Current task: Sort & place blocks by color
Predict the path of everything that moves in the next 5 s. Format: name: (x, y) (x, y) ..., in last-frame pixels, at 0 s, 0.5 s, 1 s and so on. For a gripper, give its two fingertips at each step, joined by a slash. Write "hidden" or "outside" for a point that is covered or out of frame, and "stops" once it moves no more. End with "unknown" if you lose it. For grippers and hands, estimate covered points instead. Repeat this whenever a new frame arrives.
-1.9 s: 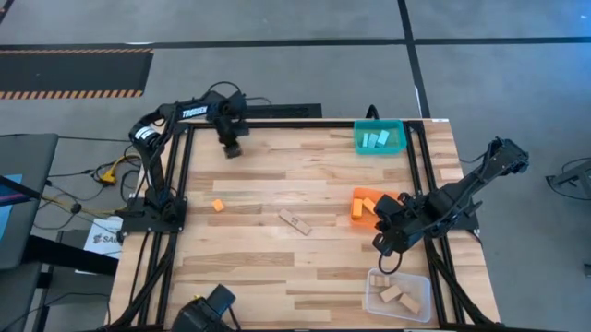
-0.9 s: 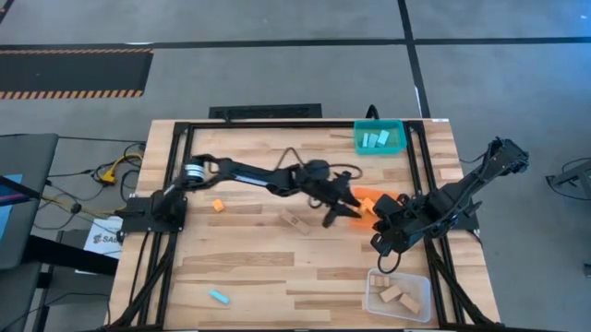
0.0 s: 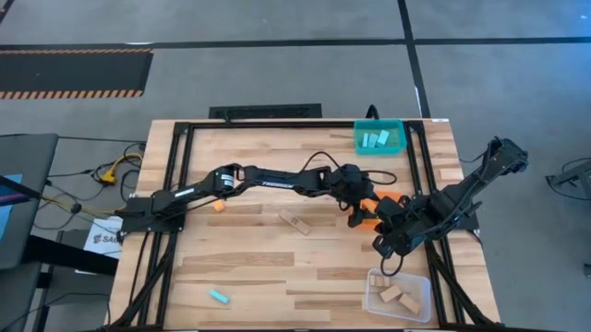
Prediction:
long wooden block: (295, 221) (295, 221) (295, 221) (295, 221) (295, 221) (294, 217) (322, 246) (372, 275) (387, 284) (386, 301) (387, 304)
robot's left gripper: (381, 201)/(379, 217) (362, 181)/(361, 199) (308, 193)/(303, 208) (305, 215)/(296, 230) (304, 218)/(298, 228) (301, 221)/(299, 226) (319, 239)/(319, 244) (380, 276)/(383, 280) (390, 278)/(392, 283) (389, 283)/(390, 298) (351, 272)/(351, 288)
robot's right gripper: (375, 230)/(377, 227) (376, 228)/(378, 225) (375, 218)/(377, 215) (375, 220)/(377, 216) (376, 220)/(378, 217) (384, 234)/(386, 231) (385, 249)/(386, 245) (409, 273)/(408, 269) stops

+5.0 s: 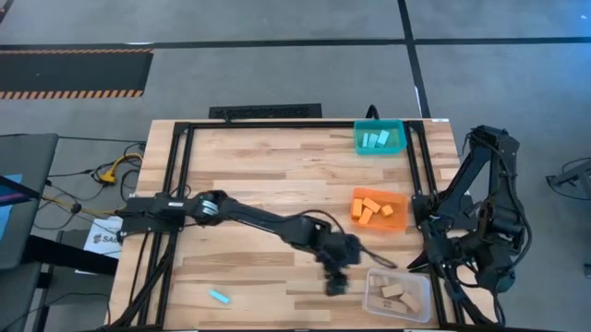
small orange cube: hidden hidden (218, 205) hidden hidden hidden (305, 199) (360, 205) (380, 209) (391, 219) (393, 221)
robot's left gripper: (351, 272)/(351, 288) (267, 210)/(270, 224) (212, 188)/(221, 198) (211, 192)/(221, 206) (212, 198)/(222, 212) (223, 202)/(226, 206) (307, 200)/(309, 203) (361, 206)/(363, 210) (380, 207)/(383, 211) (375, 209)/(384, 224) (316, 215)/(317, 237)
robot's right gripper: (410, 272)/(409, 267) (390, 255)/(390, 250) (377, 238)/(377, 234) (369, 230)/(370, 226) (369, 230)/(370, 227) (374, 238)/(375, 234) (382, 250)/(382, 246) stops

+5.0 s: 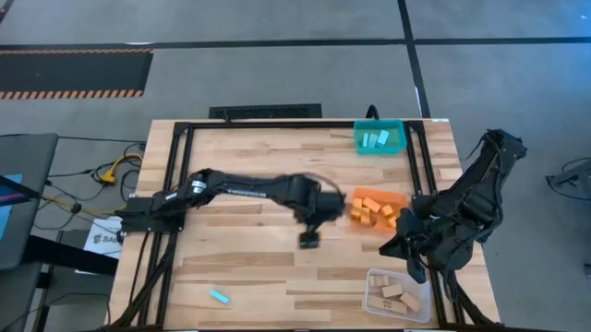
light blue block: (219, 296) (219, 296) hidden hidden hidden (304, 207) (333, 164) (346, 152) (343, 141) (342, 138) (356, 127)
robot's left gripper: (316, 215)/(317, 237) (263, 263)/(253, 287) (230, 284)/(221, 305) (227, 285)/(220, 300) (237, 282)/(236, 284) (302, 212)/(302, 214) (333, 163)/(334, 163) (347, 151)/(347, 152) (344, 139)/(344, 140) stops
robot's right gripper: (380, 254)/(380, 250) (377, 258)/(376, 254) (371, 260)/(371, 256) (365, 253)/(366, 249) (362, 246)/(363, 242) (378, 207)/(379, 204) (388, 159)/(390, 156) (367, 138)/(367, 134) (348, 141)/(347, 127) (337, 137)/(338, 128) (343, 127)/(344, 125)

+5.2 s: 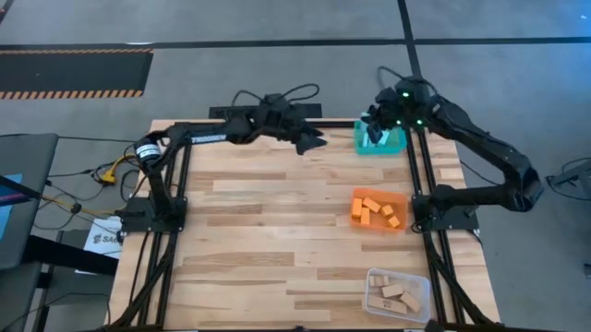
light blue block: (366, 121) (376, 128) (386, 136) (393, 140) (393, 141) hidden (393, 141) stops
robot's left gripper: (326, 135)/(329, 142) (297, 123)/(303, 131) (296, 123)/(302, 132) (288, 116)/(294, 125) (264, 104)/(269, 116) (244, 120)/(246, 132) (252, 153)/(253, 161) (239, 166)/(239, 166) (229, 171)/(229, 171) (232, 177)/(232, 177) (232, 176)/(232, 176)
robot's right gripper: (359, 119)/(360, 117) (383, 130)/(385, 129) (390, 131)/(397, 128) (386, 130)/(399, 125) (348, 121)/(356, 114) (320, 155)/(321, 145) (323, 176)/(323, 175) (332, 181)/(332, 181) (339, 187)/(339, 187) (342, 189)/(342, 189) (354, 186)/(354, 186)

